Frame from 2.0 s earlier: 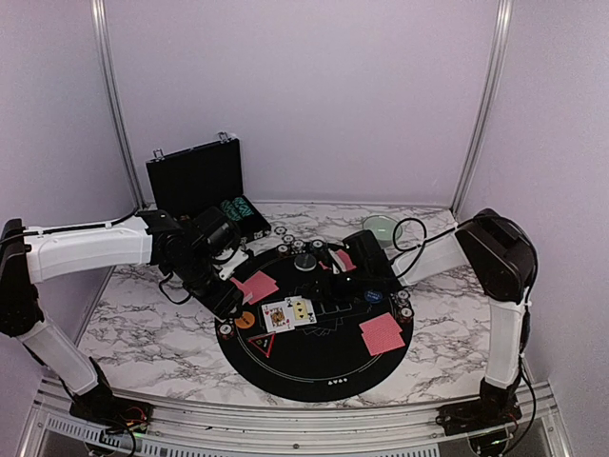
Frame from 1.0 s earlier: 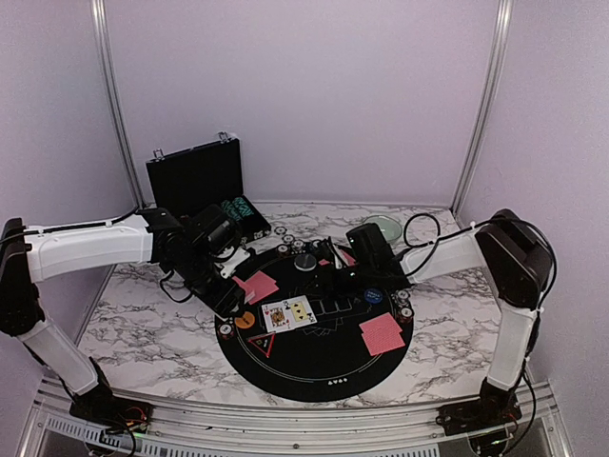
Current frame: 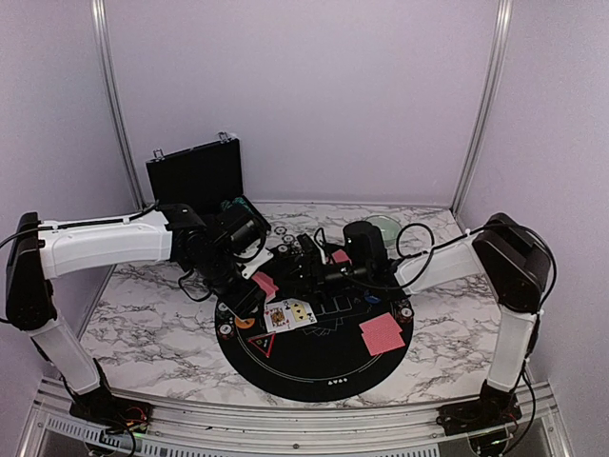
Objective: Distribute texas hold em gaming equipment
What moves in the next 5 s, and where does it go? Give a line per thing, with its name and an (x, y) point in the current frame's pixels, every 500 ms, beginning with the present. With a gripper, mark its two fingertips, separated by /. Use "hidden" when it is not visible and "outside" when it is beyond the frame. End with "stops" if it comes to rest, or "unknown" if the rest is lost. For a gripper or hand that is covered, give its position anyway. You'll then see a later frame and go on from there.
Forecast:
right gripper: (277, 294)/(273, 280) (269, 302)/(266, 284) (266, 305)/(259, 285) (265, 305)/(257, 286) (266, 304)/(259, 288) (267, 302)/(261, 289) (268, 300)/(263, 289) (271, 298)/(265, 284) (268, 301)/(262, 288) stops

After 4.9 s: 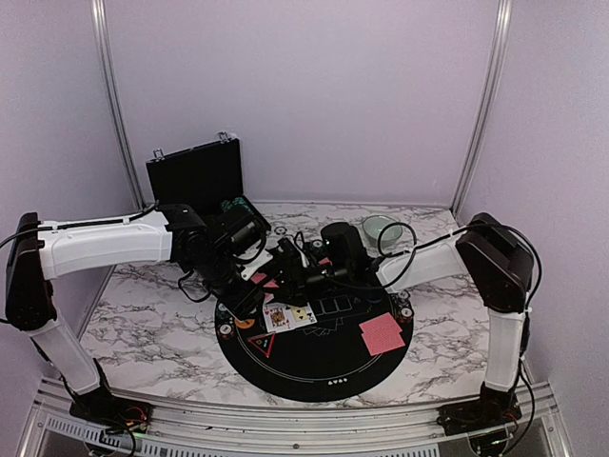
right gripper: (266, 302)/(262, 289) (267, 299)/(263, 288) (272, 295)/(263, 282) (280, 291)/(272, 277) (280, 290)/(273, 279) (278, 289)/(274, 280) (277, 287)/(274, 282) (276, 286)/(275, 283) (277, 284)/(276, 280) (277, 282)/(276, 278) (280, 279)/(279, 275)

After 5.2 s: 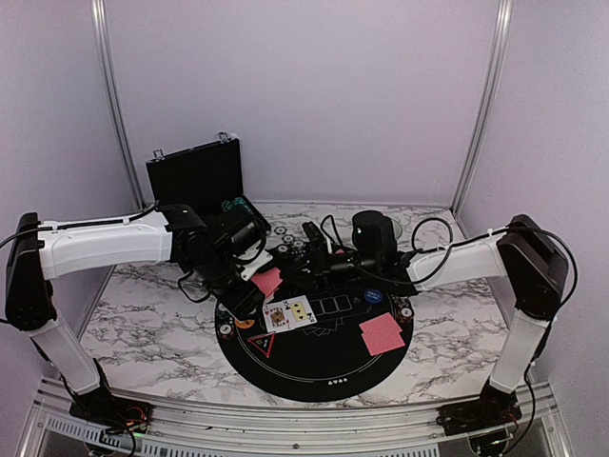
red-backed hearts playing card: (265, 283) (265, 282) (265, 282) (265, 279) (269, 276) (277, 269) (289, 261) (313, 249) (327, 250) (320, 270) (316, 284)
left gripper: (263, 300)/(255, 283) (263, 300)/(255, 283) (263, 300)/(255, 283) (262, 299)/(254, 283) (261, 299)/(254, 283) (261, 298)/(253, 283) (261, 298)/(253, 283) (259, 298)/(252, 282) (256, 296)/(248, 280) (253, 295)/(245, 279) (251, 294)/(243, 279)
right gripper: (281, 278)/(280, 274) (282, 277)/(281, 273) (282, 277)/(281, 273) (282, 272)/(281, 269) (286, 268)/(285, 264) (297, 262)/(295, 259) (310, 256)/(309, 252) (333, 244)/(333, 241) (343, 249)/(342, 246) (331, 274)/(330, 271) (325, 291)/(324, 288)

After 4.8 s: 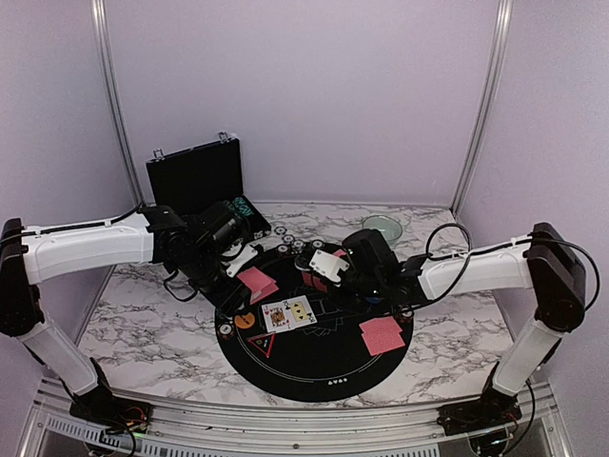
red-backed card deck: (253, 283) (253, 283) (253, 283) (251, 282) (244, 279) (238, 277) (234, 275) stops
red-backed hearts playing card: (316, 280) (316, 294) (315, 309) (316, 309) (316, 309) (316, 309) (316, 309) (316, 309) hidden hidden hidden
red-backed playing card: (254, 281) (254, 281) (254, 281) (252, 280) (245, 277) (239, 275) (235, 273) stops
left gripper: (251, 294)/(243, 279) (251, 294)/(243, 279) (251, 294)/(243, 279) (249, 293)/(240, 278) (243, 290)/(235, 275) (237, 287)/(229, 272) (234, 285)/(226, 270) stops
right gripper: (325, 288)/(324, 285) (326, 303)/(324, 300) (332, 319)/(328, 309) (329, 322)/(321, 303) (305, 330)/(293, 313) (280, 337)/(265, 322) (270, 348)/(252, 334) (267, 355)/(249, 341) (267, 357)/(251, 342) stops

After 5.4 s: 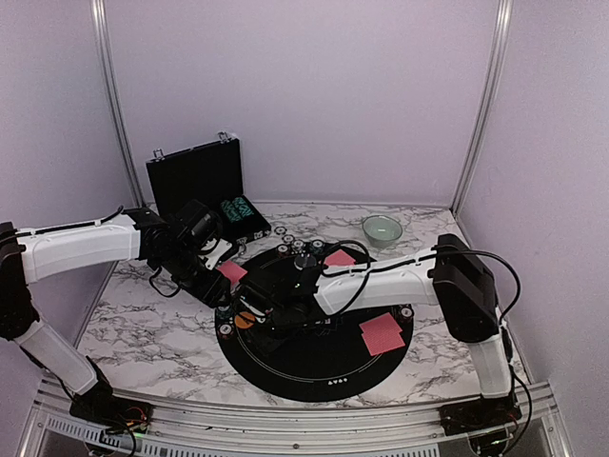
red-backed card deck: (230, 274) (230, 274) (230, 274) (230, 274) (230, 274) (230, 274) (230, 274) (232, 276) (243, 282) (251, 284) (254, 286)
red-backed playing card: (230, 272) (230, 272) (230, 272) (230, 272) (230, 272) (230, 272) (230, 272) (232, 274) (243, 280) (252, 283) (255, 284)
left gripper: (230, 285)/(222, 270) (230, 285)/(222, 270) (230, 285)/(222, 270) (230, 285)/(222, 270) (230, 285)/(222, 270) (230, 285)/(222, 270) (230, 285)/(222, 270) (232, 286)/(223, 272) (242, 292)/(234, 278) (250, 295)/(243, 281) (253, 296)/(245, 282)
right gripper: (265, 355)/(255, 344) (272, 355)/(262, 344) (299, 353)/(289, 342) (336, 335)/(326, 324) (370, 320)/(359, 310) (375, 320)/(364, 309) (375, 321)/(361, 307) (351, 304)/(341, 290) (318, 283)/(311, 271) (295, 286)/(290, 271) (283, 295)/(278, 278)

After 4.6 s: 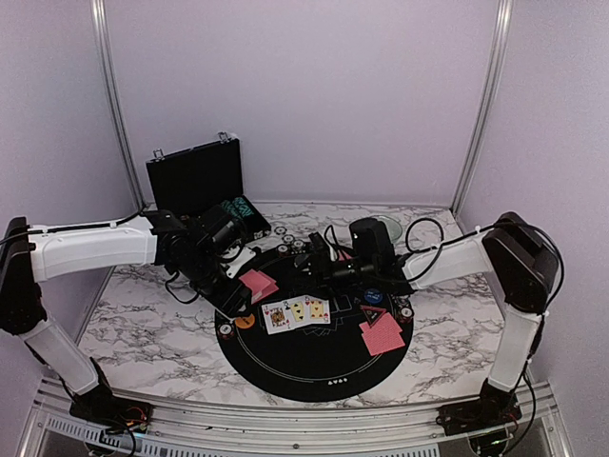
red-backed playing card: (254, 283) (255, 284) (255, 286) (255, 286) (256, 284) (264, 282) (293, 283) (323, 302) (323, 304) stops
right gripper: (290, 288)/(285, 273) (281, 295)/(275, 279) (273, 295)/(267, 281) (268, 291)/(265, 283) (267, 287)/(265, 283) (280, 283)/(279, 279) (312, 280)/(311, 276) (339, 295)/(337, 291) (342, 296)/(336, 290) (344, 297)/(336, 288) (346, 298)/(336, 287)

